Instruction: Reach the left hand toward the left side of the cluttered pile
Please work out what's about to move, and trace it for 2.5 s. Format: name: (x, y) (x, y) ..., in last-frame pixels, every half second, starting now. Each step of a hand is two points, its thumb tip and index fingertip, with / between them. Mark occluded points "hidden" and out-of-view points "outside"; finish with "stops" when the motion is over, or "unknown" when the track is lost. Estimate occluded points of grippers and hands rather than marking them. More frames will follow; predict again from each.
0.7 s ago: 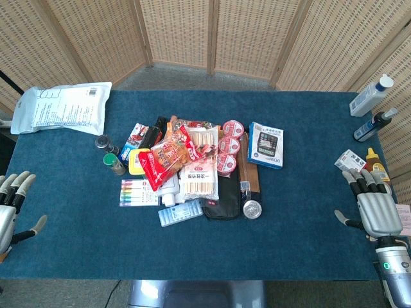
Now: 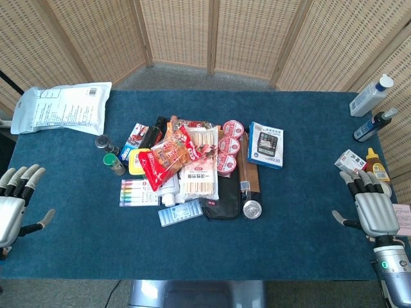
left robot hand: (53, 210)/(44, 169) (89, 197)/(84, 157) (131, 181)/(129, 144) (162, 171)/(161, 137) (175, 166)/(175, 137) (173, 163)/(172, 139)
right robot hand: (333, 211)/(341, 173) (333, 214)/(340, 175) (334, 217)/(343, 178) (334, 219)/(342, 180) (335, 221)/(343, 182) (335, 222)/(343, 183)

